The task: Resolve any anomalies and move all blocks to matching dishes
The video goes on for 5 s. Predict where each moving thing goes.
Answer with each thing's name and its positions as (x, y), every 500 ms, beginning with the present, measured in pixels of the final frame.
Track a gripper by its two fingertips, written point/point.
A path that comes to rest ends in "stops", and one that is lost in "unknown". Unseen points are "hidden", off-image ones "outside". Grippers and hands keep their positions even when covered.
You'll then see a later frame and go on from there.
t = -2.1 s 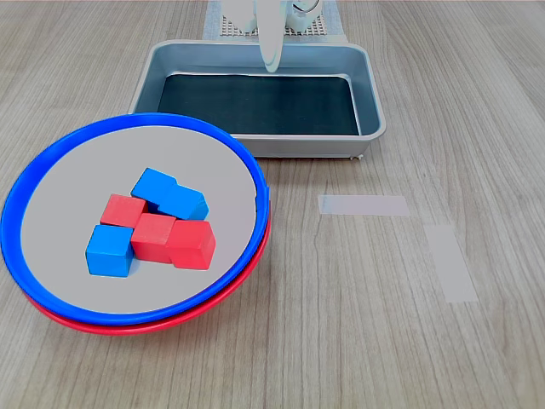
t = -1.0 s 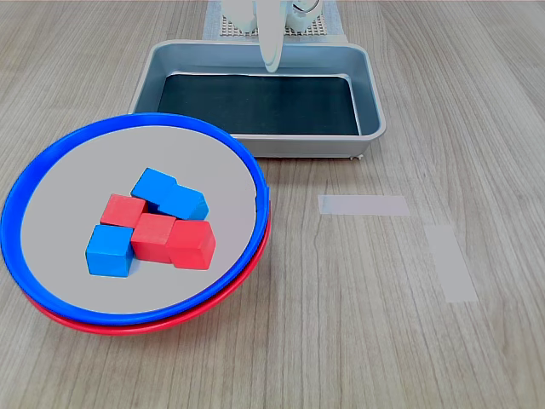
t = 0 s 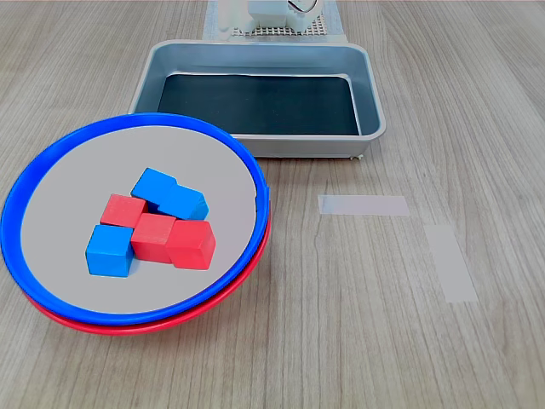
blue-rimmed dish: (135, 219) (134, 222) (133, 224) (133, 225) (134, 226) (136, 228) (145, 204) (264, 171) (431, 209) (434, 232) (426, 232)
red cube: (124, 216) (122, 218) (120, 220) (119, 223) (117, 227) (117, 229) (129, 211) (236, 192) (398, 235) (399, 256) (396, 260)
red cube: (153, 238) (152, 239) (152, 241) (152, 242) (152, 243) (156, 245) (171, 227) (284, 197) (448, 223) (441, 245) (434, 247)
red cube: (192, 245) (191, 246) (191, 247) (192, 248) (193, 249) (198, 252) (215, 231) (330, 193) (487, 213) (473, 234) (465, 235)
blue cube: (154, 190) (152, 190) (149, 191) (149, 194) (150, 199) (150, 198) (158, 178) (253, 150) (396, 188) (395, 218) (391, 225)
blue cube: (184, 207) (183, 207) (182, 208) (184, 208) (188, 209) (190, 209) (198, 187) (297, 151) (443, 180) (434, 209) (427, 214)
blue cube: (110, 251) (109, 253) (108, 256) (105, 260) (102, 263) (104, 269) (121, 252) (245, 232) (428, 271) (428, 287) (424, 287)
white robot gripper: (225, 39)/(224, 31) (186, 91)/(183, 90) (147, 143)/(142, 148) (145, 157)/(139, 164) (152, 161)/(146, 169) (147, 156)/(140, 165) (141, 133)/(135, 141) (219, 104)/(216, 109) (331, 147)/(350, 155) (334, 177)/(354, 184) (322, 183)/(339, 191)

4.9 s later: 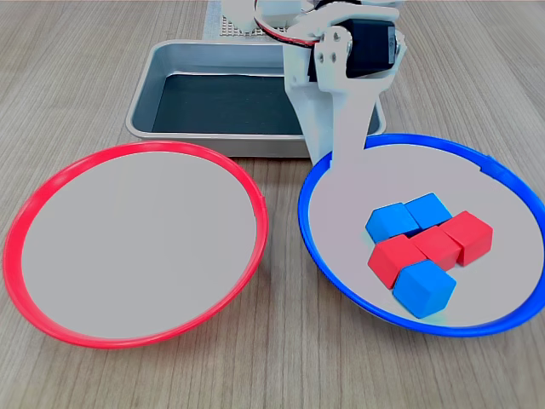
blue-rimmed dish: (427, 234) (421, 224) (425, 229) stops
red cube: (397, 262) (395, 255) (397, 257) (397, 257) (397, 257) (397, 257) (397, 257) (396, 257) (394, 257) (386, 251) (376, 228)
red cube: (435, 250) (431, 239) (432, 242) (432, 242) (432, 242) (432, 242) (432, 242) (432, 242) (435, 246) (450, 261) (450, 261)
red cube: (466, 238) (460, 223) stops
blue cube: (392, 226) (387, 220) (387, 222) (387, 222) (387, 222) (387, 222) (387, 222) (378, 208) (371, 196) (373, 195) (379, 197)
blue cube: (428, 216) (420, 206) stops
blue cube: (424, 289) (424, 278) (427, 282) (427, 282) (427, 282) (427, 282) (427, 282) (427, 282) (425, 281) (419, 280) (409, 277)
white robot gripper: (325, 182)/(343, 191) (308, 185)/(324, 193) (301, 177)/(320, 184) (314, 95)/(353, 87) (360, 152)/(432, 155) (367, 200)/(436, 203) (361, 236)/(418, 235) (354, 235)/(409, 231) (352, 239)/(405, 232) (364, 261)/(420, 249) (362, 247)/(405, 244)

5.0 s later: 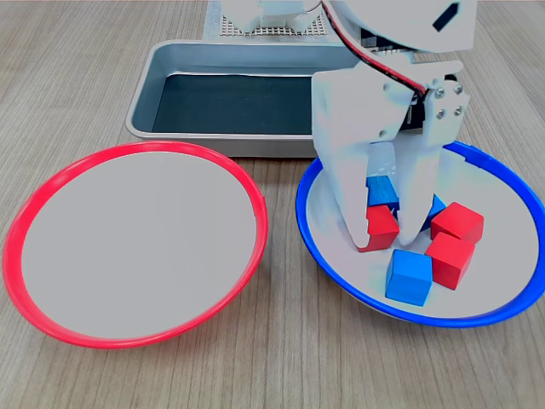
red cube: (376, 228) (418, 158) (171, 156) (161, 214) (157, 238) (157, 238) (157, 238) (157, 238) (157, 238) (156, 234) (153, 230)
red cube: (450, 261) (450, 261) (450, 261) (450, 261) (449, 261) (449, 261) (454, 263) (407, 245) (244, 172) (175, 224) (167, 274)
red cube: (457, 227) (456, 228) (456, 228) (456, 228) (455, 228) (456, 226) (458, 222) (446, 226) (442, 227) stops
blue cube: (379, 197) (380, 222) (380, 222) (380, 222) (380, 222) (380, 222) (379, 222) (376, 221) (371, 220) stops
blue cube: (422, 210) (417, 210) (417, 210) (417, 210) (417, 210) (416, 210) (411, 209) (404, 204) stops
blue cube: (409, 277) (409, 277) (409, 277) (409, 277) (409, 277) (409, 277) (406, 274) (394, 265) (386, 263) stops
white robot gripper: (362, 247)/(405, 244) (391, 171)/(450, 173) (139, 167)/(175, 176) (195, 177)/(237, 184) (304, 211)/(355, 223) (423, 251)/(481, 270) (431, 251)/(487, 268) (387, 235)/(435, 260) (234, 171)/(259, 187) (147, 167)/(157, 183) (210, 187)/(227, 202)

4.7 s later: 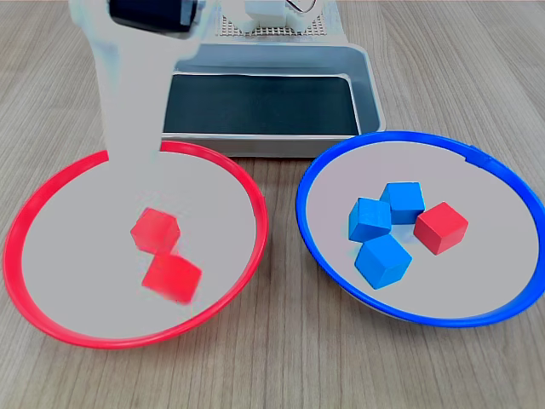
red cube: (155, 232) (152, 228) (150, 225) (149, 224) (149, 224) (149, 224) (149, 224) (149, 224) (149, 224) (149, 222) (150, 218)
red cube: (172, 278) (164, 271) (156, 264) (154, 262) (154, 262) (154, 262) (154, 262) (154, 262) (154, 262) (153, 257) (153, 252)
red cube: (441, 228) (441, 228) (441, 228) (441, 228) (440, 228) (439, 228) (341, 199) (220, 162) (131, 163) (160, 284) (151, 284)
blue cube: (370, 220) (370, 220) (370, 220) (370, 220) (367, 224) (364, 230) (361, 232) (359, 234) stops
blue cube: (403, 203) (403, 203) (403, 204) (403, 204) (400, 207) (396, 213) (390, 214) (383, 214) (378, 213) stops
white robot gripper: (129, 182)/(135, 199) (265, 190)/(288, 205) (400, 197)/(441, 212) (435, 200)/(489, 223) (430, 205)/(487, 234) (417, 212)/(469, 243) (323, 190)/(357, 216) (210, 161)/(223, 181) (116, 145)/(112, 160) (121, 156)/(119, 171) (210, 76)/(209, 80)

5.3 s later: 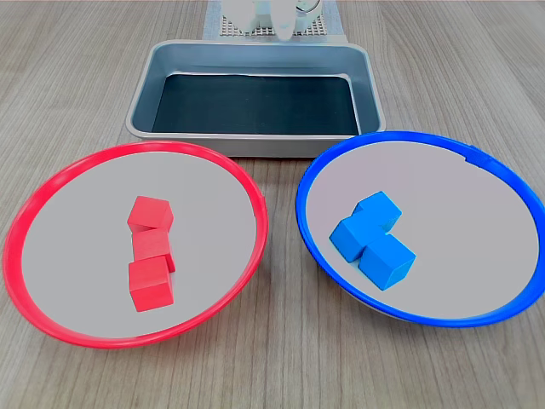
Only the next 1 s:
white robot gripper: (285, 40)/(283, 33) (267, 70)/(267, 61) (267, 72)/(264, 64)

